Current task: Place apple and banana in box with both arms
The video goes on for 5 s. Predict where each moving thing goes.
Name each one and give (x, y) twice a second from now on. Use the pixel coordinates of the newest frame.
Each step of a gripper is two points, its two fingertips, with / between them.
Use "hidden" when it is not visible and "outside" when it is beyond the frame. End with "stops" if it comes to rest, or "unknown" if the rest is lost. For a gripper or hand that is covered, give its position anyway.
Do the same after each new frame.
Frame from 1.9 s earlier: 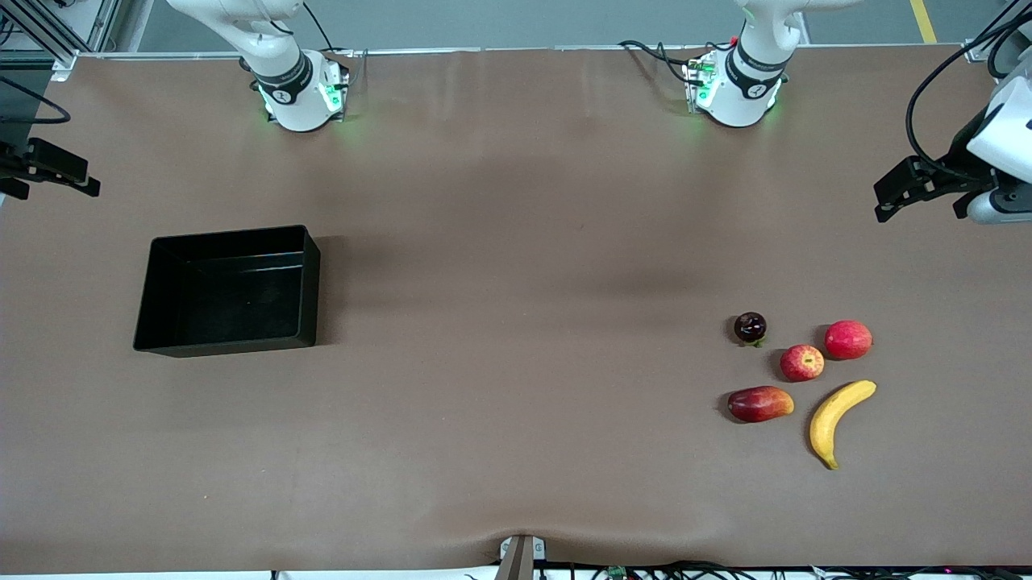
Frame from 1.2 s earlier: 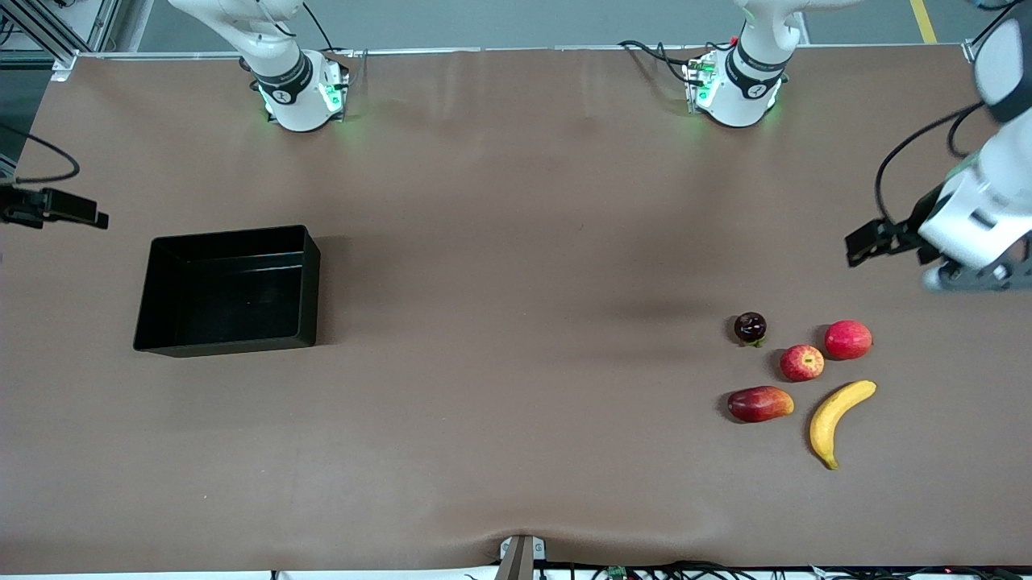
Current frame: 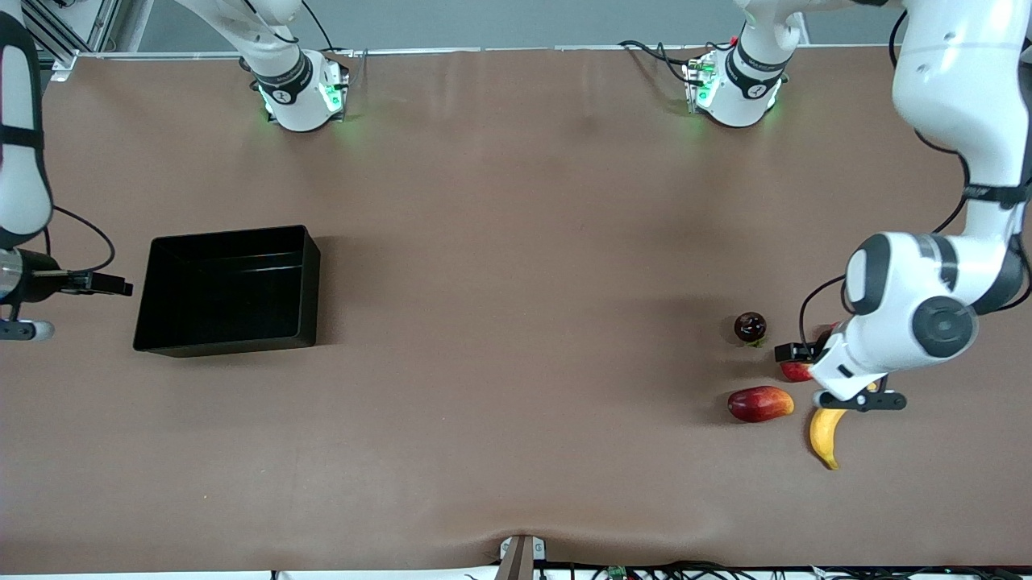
black box: (227, 290) (227, 290) (227, 290) (227, 290) (238, 295) (290, 298) (380, 307) (441, 302) (503, 296) (552, 292) (552, 292)
red-yellow apple: (801, 362) (801, 362) (801, 362) (801, 362) (801, 363) (804, 371) (821, 376) (784, 344) (748, 312) (719, 287) hidden
robot's left gripper: (783, 358)/(832, 358) (784, 365)/(833, 367) (786, 366)/(833, 367) (779, 364)/(825, 365) (780, 366)/(815, 367) (782, 377)/(819, 378) (806, 377)/(847, 378) (807, 352)/(850, 352) (749, 299)/(792, 296) (680, 284)/(719, 277) (596, 269)/(630, 259)
robot's right gripper: (79, 289)/(127, 290) (104, 296)/(148, 293) (131, 290)/(156, 289) (144, 290)/(146, 290) (152, 289)/(155, 288) (204, 292)/(206, 291) (296, 294)/(298, 294) (416, 277)/(419, 277) (475, 270)/(478, 270) (466, 282)/(480, 281) (409, 279)/(455, 280)

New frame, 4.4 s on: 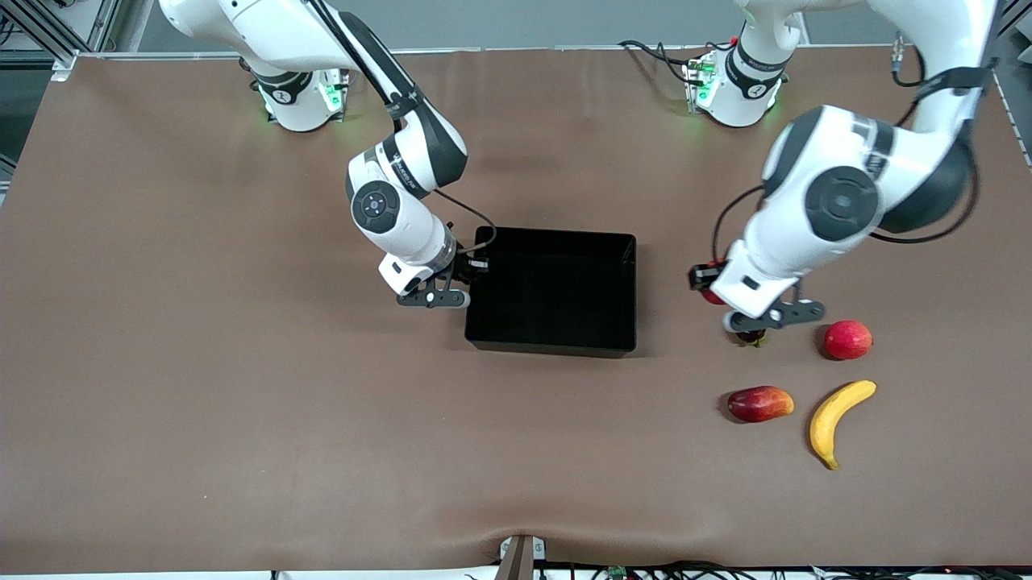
red-yellow apple: (719, 287) hidden hidden hidden hidden (598, 280) stops
robot's left gripper: (699, 286)/(739, 280) (607, 270)/(642, 259) (587, 281)/(618, 269) (583, 285)/(612, 273) (587, 295)/(627, 275) (677, 323)/(729, 314) (758, 362)/(812, 369) (791, 387)/(841, 407) (808, 399)/(854, 424) (815, 405)/(845, 424) (833, 416)/(851, 428)
robot's right gripper: (469, 280)/(476, 280) (430, 278)/(470, 278) (329, 283)/(377, 290) (245, 264)/(297, 275) (151, 242)/(204, 253) (95, 208)/(149, 219) (89, 179)/(147, 186) (70, 187)/(131, 196) (55, 193)/(118, 200) (39, 194)/(107, 197) (41, 192)/(110, 194)

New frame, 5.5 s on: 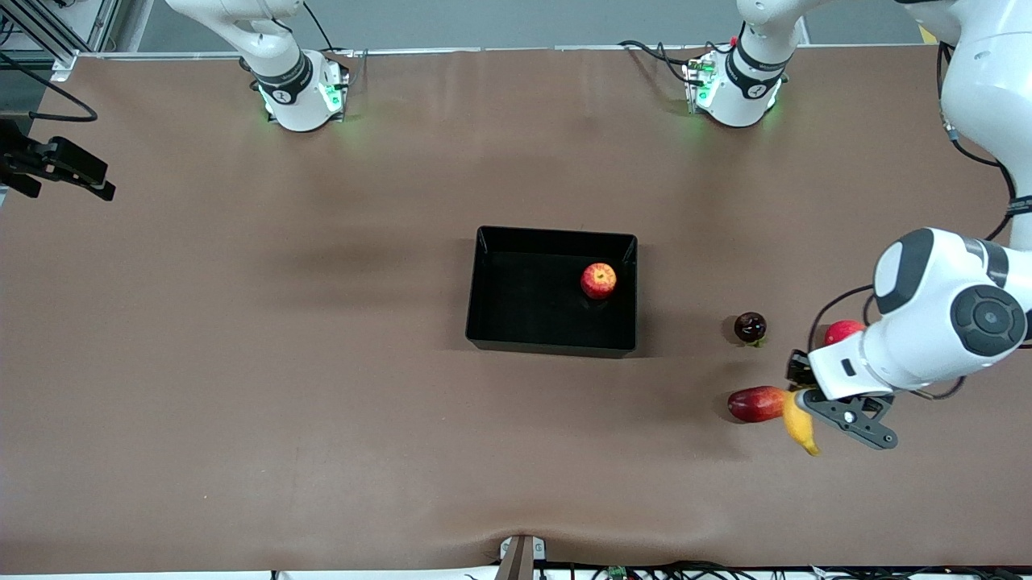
yellow banana: (808, 404) (713, 358) (625, 325) (564, 306) (534, 295) stops
robot's left gripper: (794, 388)/(813, 399) (696, 362)/(716, 366) (608, 330)/(627, 329) (540, 311)/(558, 307) (509, 297)/(527, 295) (497, 297)/(514, 296) (504, 300)/(520, 299) (500, 309)/(537, 306) (595, 324)/(648, 306) (734, 310)/(795, 293) (836, 259)/(904, 256)

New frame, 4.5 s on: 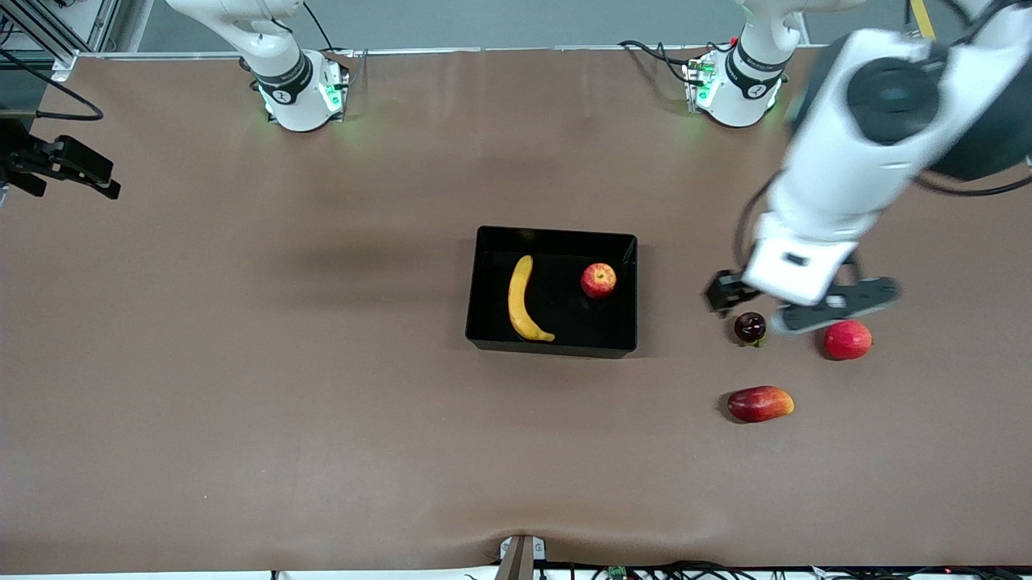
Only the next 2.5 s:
robot's left gripper: (723, 312)/(784, 294) (836, 263)/(904, 260) (820, 199)/(890, 197) (836, 167)/(905, 164) (853, 173)/(921, 170) (854, 175)/(923, 172)

